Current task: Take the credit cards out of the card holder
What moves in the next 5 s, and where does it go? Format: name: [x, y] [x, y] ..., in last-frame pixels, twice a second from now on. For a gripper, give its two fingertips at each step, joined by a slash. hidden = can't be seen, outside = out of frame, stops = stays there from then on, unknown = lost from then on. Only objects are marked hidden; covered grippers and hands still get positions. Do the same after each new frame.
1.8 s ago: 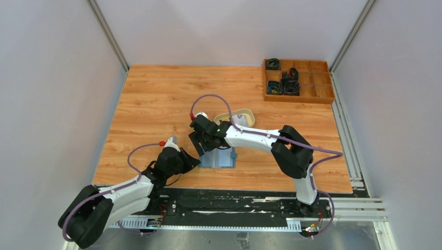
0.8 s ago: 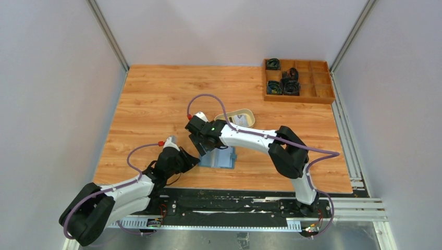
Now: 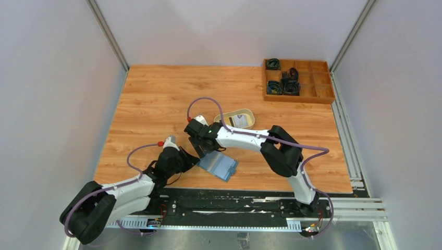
blue card holder: [218, 165] [218, 164] [216, 163] [214, 161] [213, 160] [212, 159] [212, 159] [211, 158] stops
robot's right gripper: [203, 153]/[216, 145] [211, 155]/[224, 146] [226, 160]/[240, 151] [205, 163]/[217, 152] [201, 162]/[212, 150] [201, 163]/[210, 151] [204, 159]/[213, 147] [206, 162]/[216, 150] [199, 166]/[208, 154] [199, 164]/[208, 152] [200, 161]/[209, 150]

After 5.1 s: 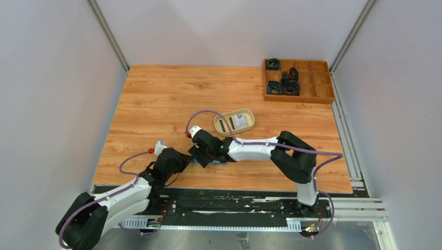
blue card holder: [209, 155] [209, 153] [211, 151] [222, 148] [224, 147] [226, 147] [227, 146] [228, 147] [229, 148] [228, 149] [226, 150]
robot's left gripper: [192, 157]/[192, 157] [191, 157]/[191, 157] [191, 157]/[191, 157] [190, 158]/[190, 158] [195, 157]/[195, 157] [210, 154]/[211, 153] [215, 158]/[216, 157] [215, 159]/[217, 156] [215, 158]/[216, 156] [214, 158]/[216, 155] [212, 155]/[212, 155]
robot's right gripper: [200, 160]/[209, 151] [202, 155]/[206, 152] [206, 153]/[215, 147] [217, 149]/[229, 144] [213, 154]/[225, 148] [212, 154]/[223, 147] [213, 152]/[224, 145] [217, 150]/[224, 146] [228, 149]/[228, 149] stops

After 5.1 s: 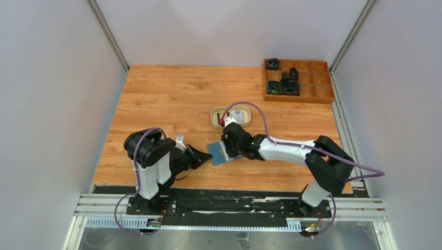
robot's left gripper: [212, 155]/[212, 155] [211, 155]/[211, 155] [214, 144]/[214, 144] [210, 154]/[210, 154] stops
robot's right gripper: [227, 151]/[229, 149] [237, 144]/[247, 139] [215, 141]/[224, 133] [211, 151]/[218, 147] [216, 154]/[223, 152] [215, 152]/[222, 151] [218, 148]/[222, 151] [218, 147]/[224, 150] [218, 148]/[224, 152] [217, 148]/[222, 152] [222, 151]/[223, 152]

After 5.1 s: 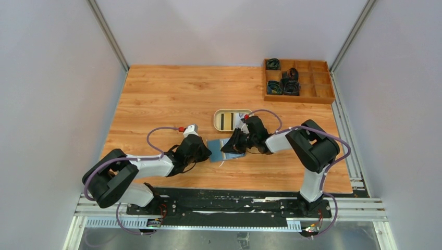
blue card holder: [226, 150] [227, 150] [227, 151] [231, 154] [234, 155] [233, 153] [237, 155] [239, 156] [234, 156] [226, 158] [224, 158]
gold credit card: [229, 150] [229, 150] [229, 151] [234, 154] [237, 155] [236, 153] [239, 155] [241, 156] [245, 137] [238, 122] [231, 121]
robot's left gripper: [211, 152]/[211, 152] [211, 152]/[211, 152] [211, 154]/[211, 154] [216, 157]/[216, 157] [220, 160]/[220, 160] [220, 159]/[220, 159] [221, 159]/[221, 159] [222, 158]/[222, 158] [219, 156]/[219, 156] [202, 161]/[208, 161] [190, 162]/[206, 164]
robot's right gripper: [222, 151]/[224, 152] [223, 152]/[224, 153] [221, 154]/[224, 155] [228, 158]/[230, 159] [231, 155]/[233, 157] [230, 154]/[231, 154] [232, 155]/[232, 155] [245, 155]/[245, 155] [254, 130]/[254, 130] [241, 117]/[241, 117] [235, 117]/[235, 117]

